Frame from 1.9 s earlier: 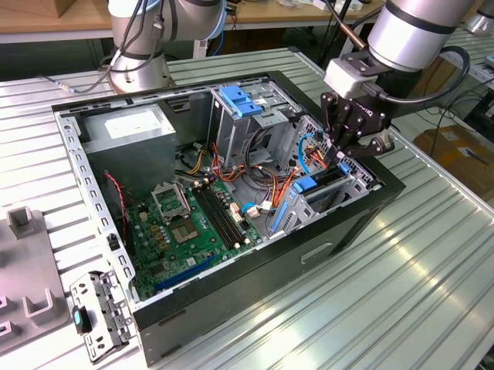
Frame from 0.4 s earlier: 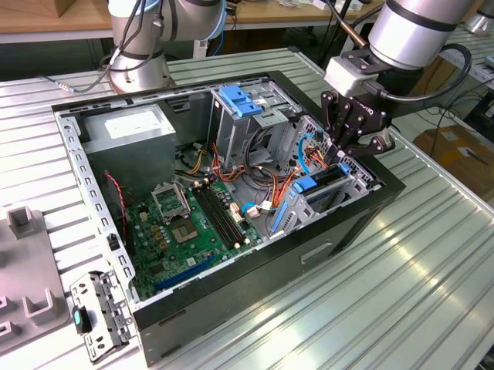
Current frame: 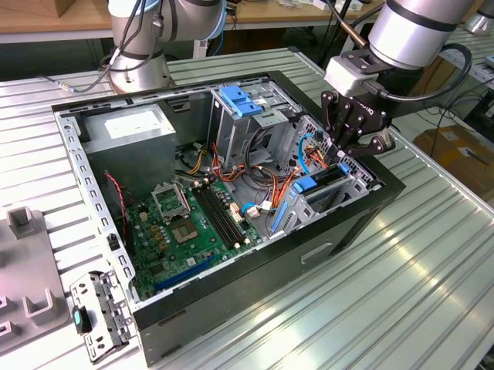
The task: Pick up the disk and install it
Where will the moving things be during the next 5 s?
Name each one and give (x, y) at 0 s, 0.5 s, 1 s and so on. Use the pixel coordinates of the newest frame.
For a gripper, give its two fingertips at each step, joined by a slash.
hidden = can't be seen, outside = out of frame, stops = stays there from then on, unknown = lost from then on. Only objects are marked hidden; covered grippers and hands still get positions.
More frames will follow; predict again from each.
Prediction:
gripper: (333, 160)/(334, 160) (334, 160)/(334, 160) (336, 155)/(336, 155) (339, 148)/(340, 148) (337, 140)/(338, 140) (330, 132)/(330, 132) (321, 127)/(321, 128) (319, 128)/(319, 128) (319, 128)/(319, 128) (320, 129)/(323, 132) (322, 131)/(325, 134)

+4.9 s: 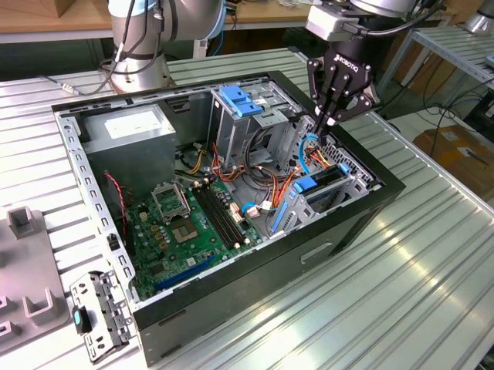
gripper: (321, 131)/(325, 134) (321, 130)/(327, 135) (317, 125)/(326, 132) (316, 128)/(325, 135) (315, 133)/(324, 140) (318, 139)/(321, 141) (318, 141)/(320, 143) (319, 144)/(322, 146) (320, 148)/(322, 150) stops

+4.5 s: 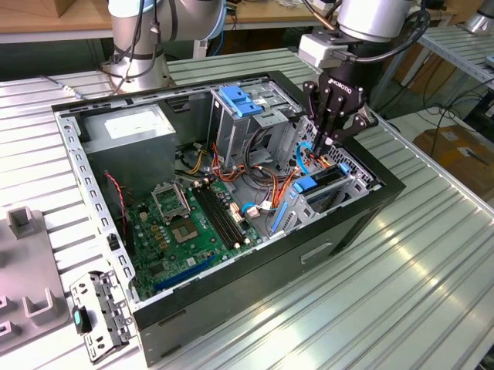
gripper: (321, 149)/(323, 152) (321, 150)/(323, 152) (321, 150)/(324, 152) (321, 150)/(324, 152) (321, 150)/(324, 152) (323, 153)/(326, 156) (326, 159)/(328, 161) (328, 160)/(330, 163) (327, 163)/(329, 166) stops

